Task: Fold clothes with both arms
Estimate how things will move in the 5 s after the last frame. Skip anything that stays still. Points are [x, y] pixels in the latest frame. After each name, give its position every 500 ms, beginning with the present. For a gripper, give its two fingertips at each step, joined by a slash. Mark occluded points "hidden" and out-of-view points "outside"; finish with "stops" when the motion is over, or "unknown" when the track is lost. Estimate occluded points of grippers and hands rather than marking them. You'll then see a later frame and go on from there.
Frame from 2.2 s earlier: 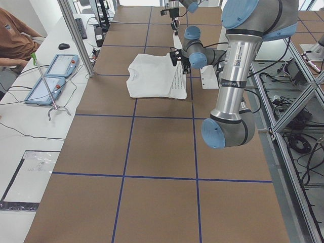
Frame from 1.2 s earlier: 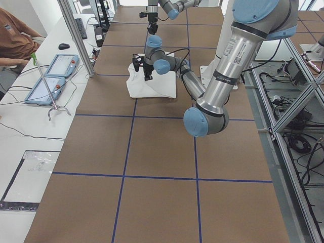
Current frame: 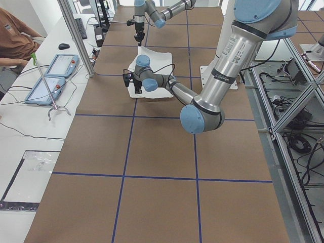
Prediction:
white shirt: [150, 74] [150, 75] [150, 76] [150, 76] [150, 76] [150, 76] [150, 76] [150, 76] [151, 75] [152, 73] [159, 70]
robot's left gripper: [136, 93]/[136, 93] [136, 91]/[136, 91] [137, 91]/[136, 88] [138, 92]/[135, 81] [139, 88]/[136, 77] stops
robot's right gripper: [140, 46]/[140, 46] [139, 47]/[139, 47] [140, 49]/[141, 48] [138, 49]/[143, 46] [150, 48]/[154, 45] [161, 52]/[165, 49] [165, 56]/[168, 52] [167, 57]/[170, 53] [168, 57]/[170, 54] [169, 55]/[170, 55] [175, 47]/[175, 47]

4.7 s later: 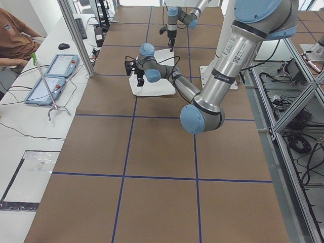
white shirt: [153, 73] [162, 69] [172, 65] [181, 60] stops
robot's left gripper: [138, 86]/[136, 75] [138, 85]/[136, 74] [138, 85]/[135, 74] [138, 84]/[135, 73] [142, 81]/[140, 70] [163, 81]/[160, 70] [183, 84]/[178, 74] [187, 86]/[182, 76] [185, 86]/[182, 79] stops
robot's right gripper: [171, 52]/[171, 52] [181, 45]/[181, 45] [200, 45]/[200, 45] [209, 46]/[209, 46] [194, 43]/[195, 41] [178, 35]/[179, 35] [171, 31]/[173, 31] stops

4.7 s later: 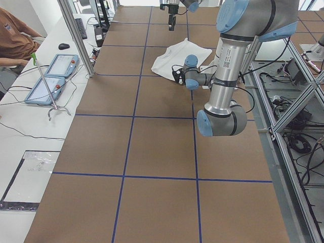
white shirt: [182, 60] [182, 60] [182, 60] [182, 60] [182, 60] [179, 62] [171, 67] [164, 71] [157, 74] [151, 76] [148, 77]
robot's left gripper: [183, 83]/[183, 82] [184, 85]/[181, 79] [184, 85]/[181, 79] [184, 85]/[181, 79] [183, 84]/[181, 80] [179, 80]/[179, 80] [163, 82]/[163, 82] [142, 89]/[142, 89] [129, 88]/[129, 87] [118, 84]/[118, 84] [114, 86]/[114, 86]

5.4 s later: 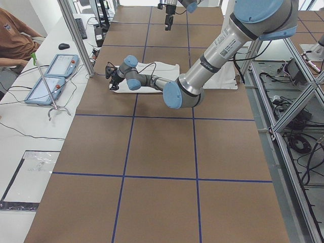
robot's left gripper: [111, 89]/[111, 84] [108, 93]/[109, 82] [124, 94]/[125, 82] [138, 87]/[140, 74] [140, 87]/[142, 75] [142, 88]/[144, 76] [142, 89]/[144, 76] [143, 90]/[145, 77] [145, 89]/[147, 77] [146, 87]/[147, 75] [158, 86]/[156, 74]
robot's right gripper: [166, 31]/[169, 31] [165, 37]/[167, 35] [165, 49]/[166, 44] [169, 63]/[168, 56] [173, 69]/[171, 61] [174, 70]/[171, 62] [174, 70]/[172, 62] [173, 69]/[171, 61] [172, 63]/[170, 55] [168, 58]/[166, 50] [167, 53]/[165, 46]

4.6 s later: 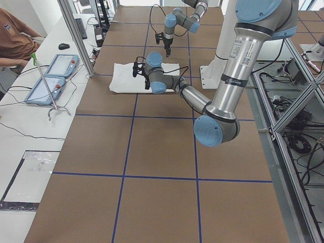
robot's left gripper: [146, 87]/[148, 75] [160, 86]/[158, 74] [171, 87]/[167, 77] [175, 90]/[170, 80] [176, 91]/[171, 81] [176, 92]/[171, 82] [176, 93]/[172, 83] [176, 93]/[172, 84] [174, 91]/[172, 86] [174, 89]/[173, 87] [175, 86]/[174, 86]
robot's right gripper: [167, 57]/[165, 49] [167, 52]/[165, 46] [169, 49]/[168, 43] stops

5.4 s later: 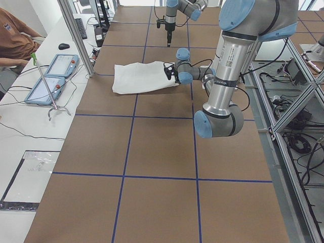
robot's right gripper: [168, 47]/[169, 42] [169, 46]/[169, 41] [171, 52]/[173, 46] [171, 60]/[174, 54] [171, 66]/[176, 61] [171, 67]/[176, 62] [173, 67]/[178, 62] [174, 68]/[179, 63] stops

